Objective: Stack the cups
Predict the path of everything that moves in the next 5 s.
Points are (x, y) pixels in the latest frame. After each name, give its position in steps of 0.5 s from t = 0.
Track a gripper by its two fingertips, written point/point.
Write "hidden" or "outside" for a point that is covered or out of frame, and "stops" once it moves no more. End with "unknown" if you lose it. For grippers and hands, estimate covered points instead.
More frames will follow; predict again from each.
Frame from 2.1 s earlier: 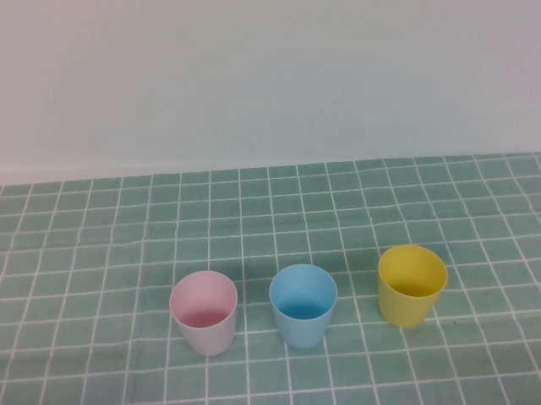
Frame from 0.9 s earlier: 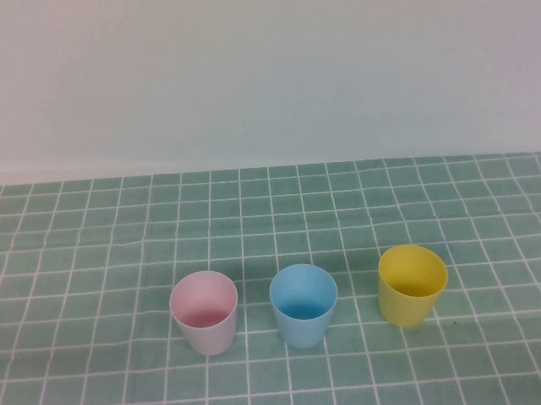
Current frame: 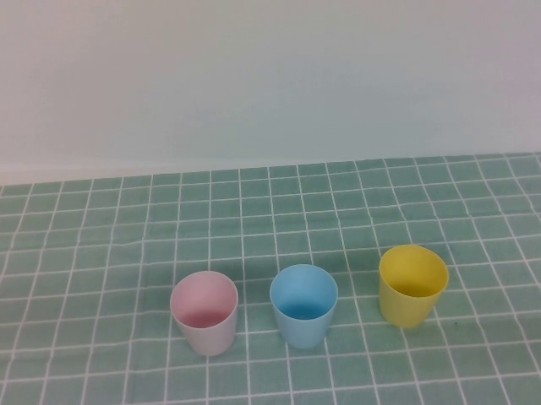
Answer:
pink cup: (204, 312) (204, 312) (204, 312) (204, 312) (203, 312) (219, 286) (294, 238) (315, 267) (307, 280) (301, 294) (301, 294)
robot's left gripper: outside outside (157, 257)/(169, 255) (140, 274)/(170, 274) (155, 294)/(182, 294) (176, 259)/(177, 259) (279, 216)/(280, 216) (289, 237)/(290, 237) (282, 248)/(284, 249) (258, 209)/(264, 212) (177, 240)/(177, 240)
robot's right gripper: outside outside outside outside outside outside outside outside outside outside (526, 256)/(526, 256)

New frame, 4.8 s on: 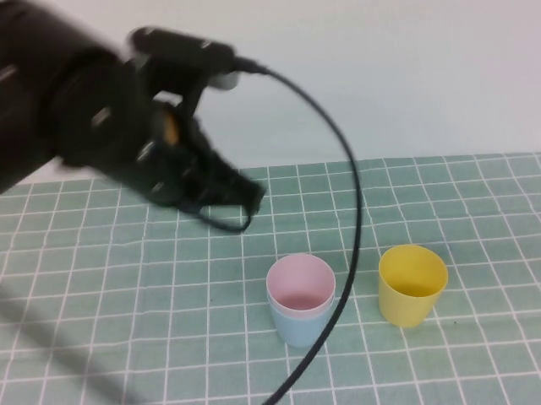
yellow cup: (412, 285) (412, 285) (413, 285) (415, 254) (340, 245) (318, 249) (312, 265) (305, 278) (301, 286) stops
robot's left gripper: (205, 191)/(205, 191) (143, 282)/(143, 283) (138, 277)/(138, 277) (128, 254)/(128, 254) (99, 230)/(99, 230) (31, 197)/(31, 197) outside outside outside outside outside
robot's right gripper: outside (446, 252)/(460, 245) (430, 263)/(451, 252) (438, 253)/(439, 252) (342, 206)/(343, 204) (334, 219)/(336, 218) (326, 239)/(327, 238) (316, 237)/(329, 224) (377, 96)/(377, 96) (439, 64)/(439, 64) outside

